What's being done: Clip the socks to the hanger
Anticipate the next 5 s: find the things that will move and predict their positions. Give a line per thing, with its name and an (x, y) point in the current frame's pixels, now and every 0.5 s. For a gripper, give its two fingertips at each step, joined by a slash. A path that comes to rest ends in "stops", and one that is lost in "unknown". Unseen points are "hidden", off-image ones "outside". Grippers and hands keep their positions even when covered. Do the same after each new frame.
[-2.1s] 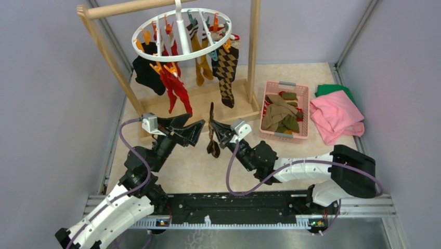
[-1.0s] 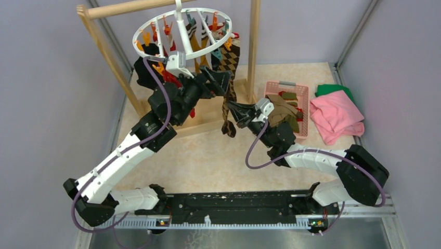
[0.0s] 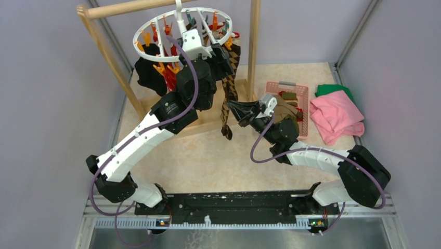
robot's left gripper: (206, 57)/(225, 52) (207, 58)/(225, 53) (206, 60)/(223, 55) (203, 55)/(220, 49) (204, 54)/(222, 47) (206, 49)/(222, 42) (207, 47)/(218, 42) (208, 48)/(216, 45) (204, 56)/(220, 51) (212, 68)/(236, 61) (222, 63)/(251, 58)

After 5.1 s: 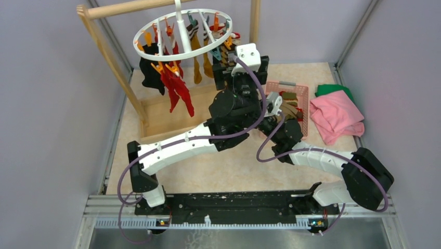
brown argyle sock: hidden (227, 111) (227, 111) (227, 111) (227, 110) (227, 110) (227, 109) (224, 107) (220, 103) (217, 99) (217, 96)
robot's left gripper: (221, 63)/(249, 58) (212, 55)/(236, 49) (213, 61)/(236, 57) (207, 60)/(229, 55) (200, 58)/(220, 53) (198, 54)/(214, 49) (197, 48)/(212, 43) (202, 47)/(209, 45) stops
robot's right gripper: (228, 99)/(229, 99) (230, 98)/(230, 97) (230, 98)/(230, 97) (230, 97)/(231, 97) (231, 97)/(231, 97) (231, 97)/(231, 96) (231, 97)/(231, 96) (231, 97)/(231, 96) (225, 94)/(226, 93) (216, 85)/(217, 85) (214, 79)/(214, 78)

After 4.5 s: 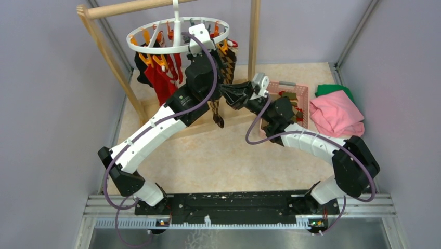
brown argyle sock: (216, 99) (217, 96) (217, 92) (217, 89) (218, 88) (220, 87) (222, 91) (221, 92) (220, 92) (219, 91) (219, 88)
robot's right gripper: (216, 85)/(216, 84) (214, 79)/(214, 78) (214, 75)/(214, 74) (214, 71)/(215, 70) (216, 67)/(216, 67) (216, 67)/(217, 66) (219, 74)/(220, 74) (220, 75)/(220, 74) (218, 77)/(218, 76) (217, 73)/(217, 73) (217, 69)/(218, 68)

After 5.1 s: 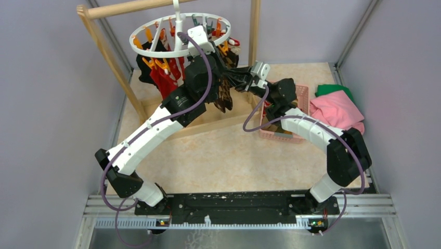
brown argyle sock: (219, 87) (220, 87) (213, 88) (207, 90) (208, 93) stops
robot's left gripper: (209, 51)/(215, 49) (206, 53)/(222, 49) (204, 58)/(225, 53) (189, 82)/(211, 87) (211, 129)/(224, 146) (202, 135)/(216, 144) (177, 131)/(191, 128) (159, 112)/(174, 107) (149, 118)/(168, 114) (146, 122)/(162, 115) (146, 122)/(162, 115)
robot's right gripper: (218, 68)/(218, 67) (218, 68)/(219, 67) (219, 67)/(221, 64) (220, 85)/(228, 70) (231, 104)/(242, 88) (243, 105)/(260, 91) (279, 94)/(297, 98) (301, 75)/(318, 89) (300, 78)/(317, 93) (300, 77)/(317, 92) (298, 81)/(315, 95)

